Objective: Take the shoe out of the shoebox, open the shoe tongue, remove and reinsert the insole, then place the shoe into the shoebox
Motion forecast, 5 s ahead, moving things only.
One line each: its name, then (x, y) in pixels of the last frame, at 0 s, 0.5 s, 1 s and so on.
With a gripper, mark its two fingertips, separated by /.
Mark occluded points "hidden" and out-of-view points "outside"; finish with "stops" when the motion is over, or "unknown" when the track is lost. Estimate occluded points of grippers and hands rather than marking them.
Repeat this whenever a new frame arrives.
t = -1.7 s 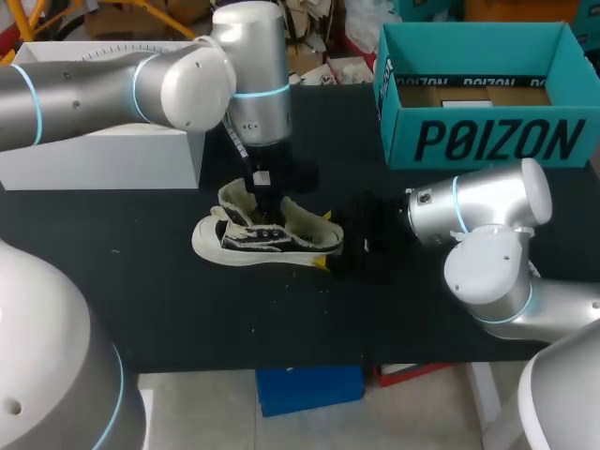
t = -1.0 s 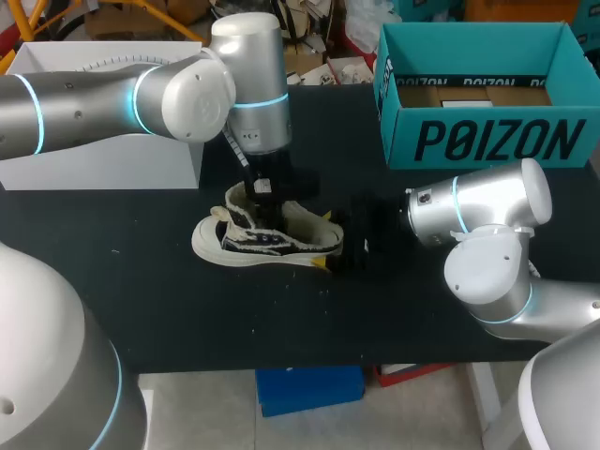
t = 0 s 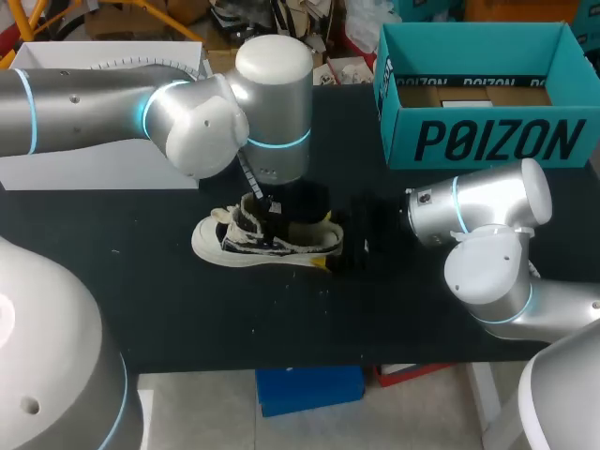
robot's left gripper: (282, 245)/(278, 257) (276, 244)/(274, 255) (274, 241)/(271, 253) (273, 221)/(273, 234) (276, 223)/(275, 235) (275, 233)/(275, 233) (274, 222)/(274, 222) (273, 219)/(273, 219) (279, 221)/(279, 221) (281, 229)/(281, 229) (281, 232)/(281, 232)

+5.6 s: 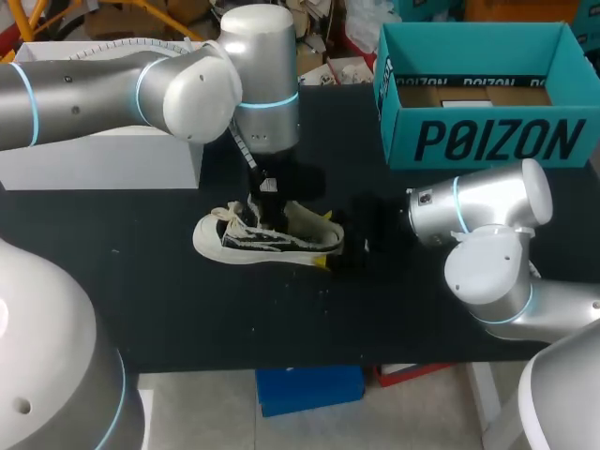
robot's left gripper: (282, 247)/(282, 247) (281, 258)/(281, 258) (281, 254)/(280, 260) (279, 252)/(278, 259) (275, 245)/(275, 262) (276, 244)/(275, 260) (275, 239)/(274, 255) (274, 235)/(275, 250) (274, 241)/(274, 244) stops

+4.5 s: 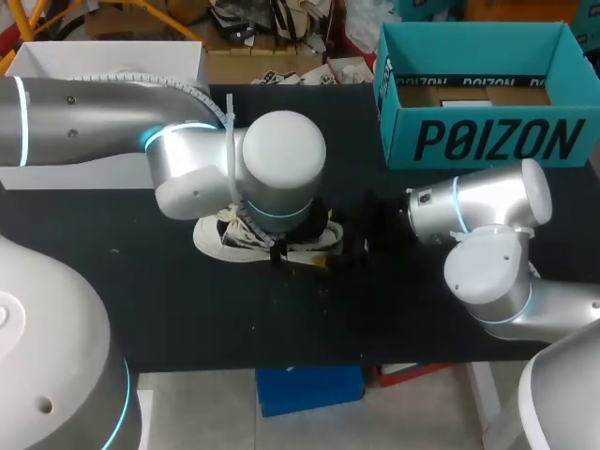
blue insole: hidden hidden (270, 234) (273, 232) (278, 231) (283, 230) (288, 233) (291, 233) (295, 230) (296, 219) (299, 206)
robot's left gripper: (273, 242)/(273, 243) (273, 241)/(273, 241) (270, 235)/(270, 236) (268, 229)/(268, 229) (279, 231)/(279, 232) (288, 235)/(288, 236) (296, 228)/(295, 244) (311, 231)/(311, 245) (322, 230)/(321, 235) (315, 225)/(315, 229) (311, 197)/(311, 200)

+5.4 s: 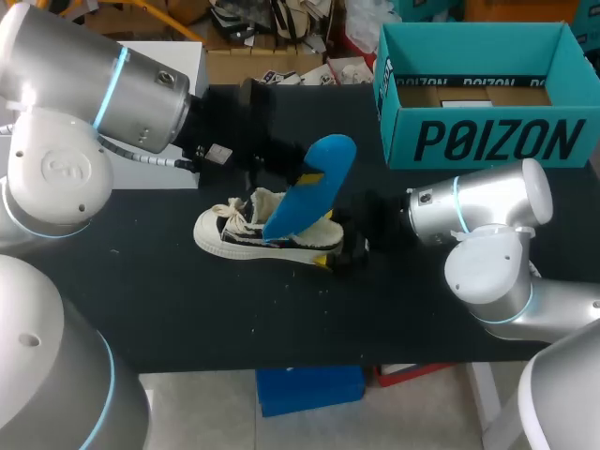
blue insole: (310, 189) (280, 175) (285, 160) (290, 141) (286, 132) stops
robot's left gripper: (322, 172)/(322, 176) (286, 155)/(286, 158) (284, 132)/(284, 135) (279, 102)/(278, 104) (272, 91)/(270, 93) stops
robot's right gripper: (313, 261)/(318, 229) (313, 261)/(318, 229) (313, 261)/(318, 229) (313, 261)/(318, 229) (313, 261)/(318, 229) (328, 264)/(334, 226) (340, 255)/(344, 215) (335, 248)/(337, 208) (331, 242)/(328, 202) (320, 242)/(317, 201) (312, 240)/(309, 201)

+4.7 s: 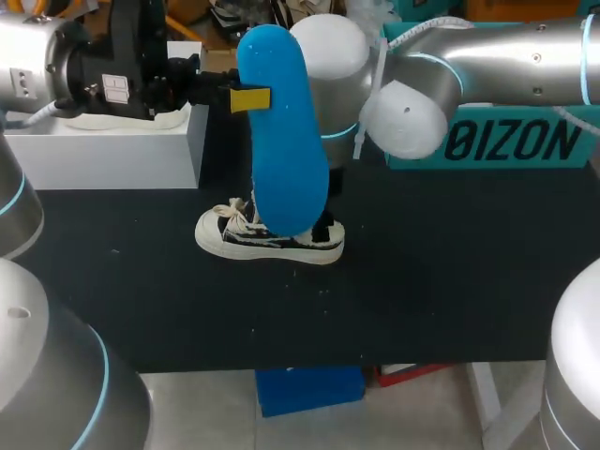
robot's right gripper: (316, 241)/(313, 202) (310, 241)/(306, 202) (308, 240)/(306, 202) (318, 240)/(317, 201) (324, 244)/(326, 206) (328, 248)/(331, 211) (328, 253)/(331, 217) (328, 257)/(332, 221) (331, 243)/(331, 205) (323, 229)/(320, 190) (302, 228)/(298, 191)

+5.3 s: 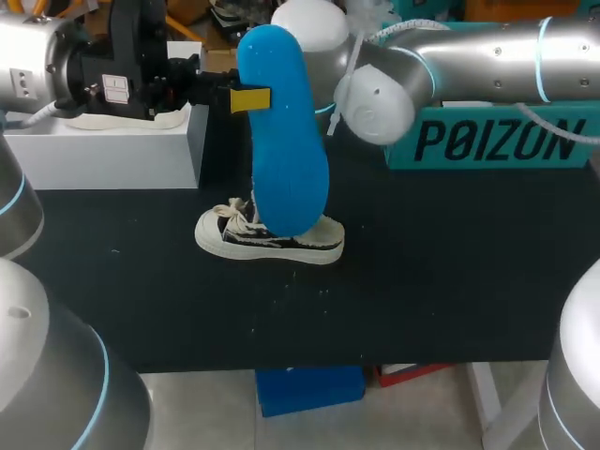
black and white canvas sneaker: (269, 233) (270, 232) (270, 232) (275, 226) (300, 193) (301, 184) (298, 185) (297, 194) (300, 206) (302, 210) (302, 210)
robot's right gripper: (294, 229)/(291, 194) (288, 226)/(287, 204) (288, 215)/(288, 215) (290, 207)/(290, 207) (319, 177)/(319, 176) (319, 175)/(319, 175) (314, 180)/(314, 180) (310, 194)/(310, 194) (313, 206)/(314, 206) (307, 206)/(334, 207) (302, 176)/(347, 184)

